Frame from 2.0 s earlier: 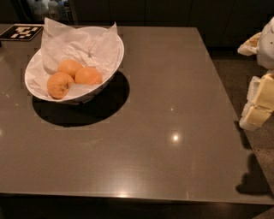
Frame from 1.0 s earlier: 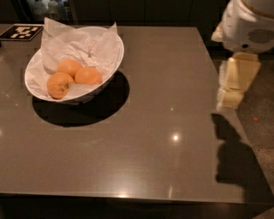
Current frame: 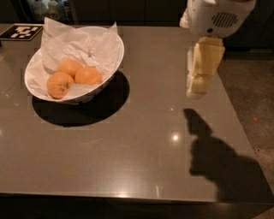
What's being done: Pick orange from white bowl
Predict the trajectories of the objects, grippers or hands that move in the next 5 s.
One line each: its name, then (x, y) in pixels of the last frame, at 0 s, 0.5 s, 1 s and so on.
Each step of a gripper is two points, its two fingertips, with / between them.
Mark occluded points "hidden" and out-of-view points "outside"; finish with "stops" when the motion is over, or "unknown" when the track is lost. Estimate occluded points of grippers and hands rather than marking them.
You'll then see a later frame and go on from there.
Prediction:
robot gripper: (194, 96)/(181, 25) (164, 88)/(154, 20) (134, 80)/(128, 15) (111, 69)/(106, 9) (103, 70)/(103, 13) (95, 73)/(101, 19) (91, 74)/(101, 22) (79, 73)/(89, 24) (75, 73)/(87, 26) (77, 74)/(88, 28) (78, 74)/(90, 31)

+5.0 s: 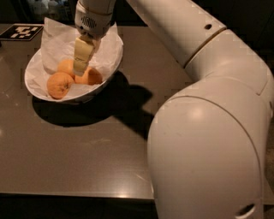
orange: (88, 78) (88, 78) (88, 78) (88, 78) (88, 78) (88, 78) (88, 78) (88, 78) (88, 77) (88, 74) (85, 68)
robot gripper: (78, 74)/(90, 31) (78, 76)/(90, 34) (79, 79)/(91, 39) (80, 81)/(91, 42) (81, 83)/(92, 45) (83, 84)/(93, 49) (85, 86)/(94, 52) (86, 87)/(92, 65) (86, 87)/(92, 66) (85, 85)/(92, 64) (83, 81)/(89, 58)

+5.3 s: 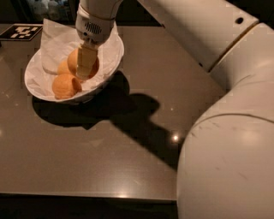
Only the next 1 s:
robot gripper: (82, 77)/(87, 54) (83, 77)/(86, 52) (88, 81)/(89, 54)

